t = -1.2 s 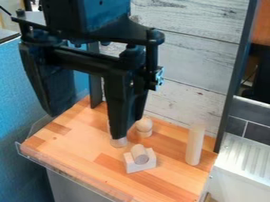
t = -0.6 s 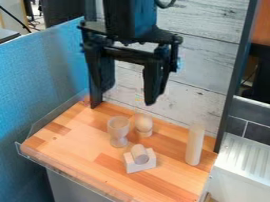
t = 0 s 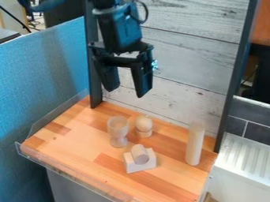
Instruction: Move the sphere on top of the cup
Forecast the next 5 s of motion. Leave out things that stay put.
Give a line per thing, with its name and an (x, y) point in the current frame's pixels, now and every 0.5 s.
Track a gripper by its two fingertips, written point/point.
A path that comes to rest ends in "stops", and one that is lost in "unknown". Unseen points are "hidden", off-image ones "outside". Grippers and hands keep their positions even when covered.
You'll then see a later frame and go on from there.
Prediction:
wooden sphere: (144, 124) (144, 124) (144, 124) (144, 124) (144, 124) (144, 123) (145, 123) (144, 121) (143, 112) (132, 106) (120, 116)
black robot gripper: (111, 90)/(141, 97) (119, 98)/(147, 106) (121, 105)/(147, 112) (122, 107)/(147, 114) (127, 111)/(151, 118) (130, 114)/(152, 121) (133, 118)/(153, 124) (135, 118)/(154, 125) (132, 110)/(152, 115) (122, 105)/(142, 110) (110, 113)/(130, 119)

